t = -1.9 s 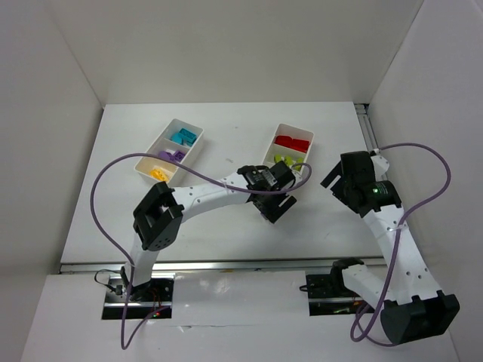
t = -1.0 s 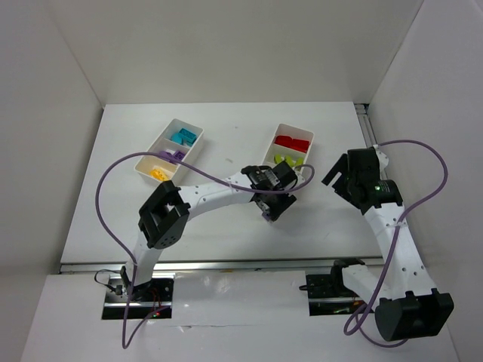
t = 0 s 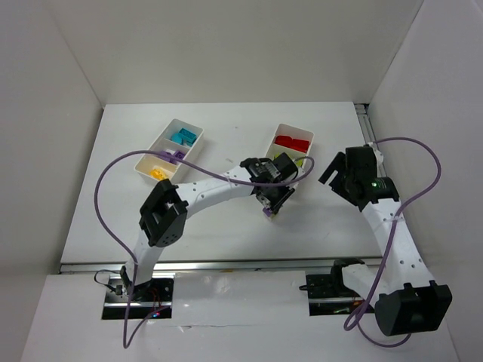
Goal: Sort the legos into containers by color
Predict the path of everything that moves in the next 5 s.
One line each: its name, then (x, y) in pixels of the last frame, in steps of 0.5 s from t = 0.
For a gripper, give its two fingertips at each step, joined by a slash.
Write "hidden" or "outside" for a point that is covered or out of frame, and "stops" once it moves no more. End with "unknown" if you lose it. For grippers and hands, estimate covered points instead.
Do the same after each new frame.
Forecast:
purple lego piece: (268, 211) (221, 142) (226, 154) (220, 161) (220, 162) (220, 164) (219, 163) (185, 153) (171, 152) (164, 155) (164, 155)
lime green lego brick: (272, 214) (229, 145) (235, 153) hidden hidden hidden (224, 170) (233, 172) (237, 170) (240, 168) (245, 157)
lime green lego brick: (274, 216) (233, 148) (239, 156) hidden hidden hidden (227, 175) (236, 177) (239, 175) (242, 173) (247, 163)
white lego brick: (277, 219) (237, 151) (244, 160) hidden hidden hidden (229, 181) (238, 182) (241, 181) (244, 179) (249, 169)
robot's left gripper: (269, 205)/(274, 210) (220, 143)/(225, 143) (224, 156)/(228, 154) (220, 160)/(225, 158) (222, 163)/(226, 161) (222, 163)/(226, 162) (221, 161)/(225, 159) (188, 149)/(194, 146) (167, 151)/(173, 147) (168, 148)/(188, 140) (205, 157)/(219, 154)
robot's right gripper: (324, 180)/(344, 194) (295, 157)/(315, 163) (234, 171)/(252, 160) (229, 177)/(245, 163) (230, 172)/(242, 161) (225, 169)/(235, 160) (226, 171)/(233, 165) (235, 174)/(243, 168) (239, 171)/(246, 166) (241, 169)/(249, 165) (248, 157)/(255, 155)

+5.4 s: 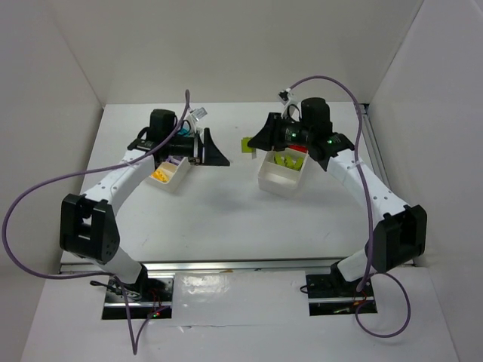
lime green lego brick: (248, 142) (243, 143) (241, 143) (242, 142) (241, 143) (256, 125) (308, 121) (333, 125) (312, 130) (279, 139) (257, 146)
lime green lego brick: (248, 149) (244, 150) (241, 151) (242, 150) (242, 150) (255, 132) (305, 127) (329, 131) (311, 136) (278, 146) (257, 154)
white lego brick: (250, 155) (245, 156) (243, 157) (244, 156) (244, 156) (249, 160) (274, 164) (284, 177) (285, 183) stops
robot's left gripper: (221, 164)/(230, 163) (235, 159)/(238, 162) (238, 158)/(239, 161) (240, 161)/(241, 162) (240, 161)/(240, 162) (244, 168)/(244, 168) (270, 159)/(275, 159) (271, 173)/(281, 174) (272, 169)/(283, 169) (235, 150)/(242, 148) (239, 149)/(244, 147)
robot's right gripper: (248, 143)/(254, 143) (243, 142)/(247, 142) (243, 144)/(247, 144) (244, 144)/(247, 144) (241, 148)/(243, 148) (251, 131)/(256, 132) (306, 119)/(314, 124) (335, 131)/(343, 137) (314, 135)/(322, 139) (273, 143)/(278, 144) (254, 152)/(258, 151)

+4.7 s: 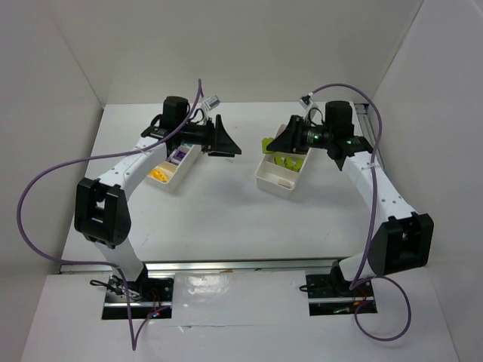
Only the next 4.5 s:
lime green lego brick: (268, 142) (252, 148) (247, 151) (245, 151) (238, 147) (237, 143) (254, 149) (264, 145) (285, 153) (287, 160)
lime green lego brick: (268, 149) (252, 156) (247, 158) (245, 159) (244, 160) (257, 160) (285, 155) (285, 161) stops
robot's left gripper: (235, 155)/(241, 151) (242, 148)/(245, 146) (246, 152)/(248, 150) (246, 152)/(247, 151) (237, 147)/(238, 145) (233, 139)/(235, 137) (251, 148)/(256, 146) (263, 144)/(268, 142) (285, 151)/(291, 149) (279, 149)/(294, 144)
robot's right gripper: (267, 147)/(272, 148) (252, 154)/(255, 153) (246, 156)/(249, 155) (245, 157)/(248, 157) (243, 161)/(246, 160) (259, 153)/(266, 154) (283, 152)/(291, 154) (284, 148)/(301, 152) (336, 130)/(354, 140) (335, 136)/(360, 149)

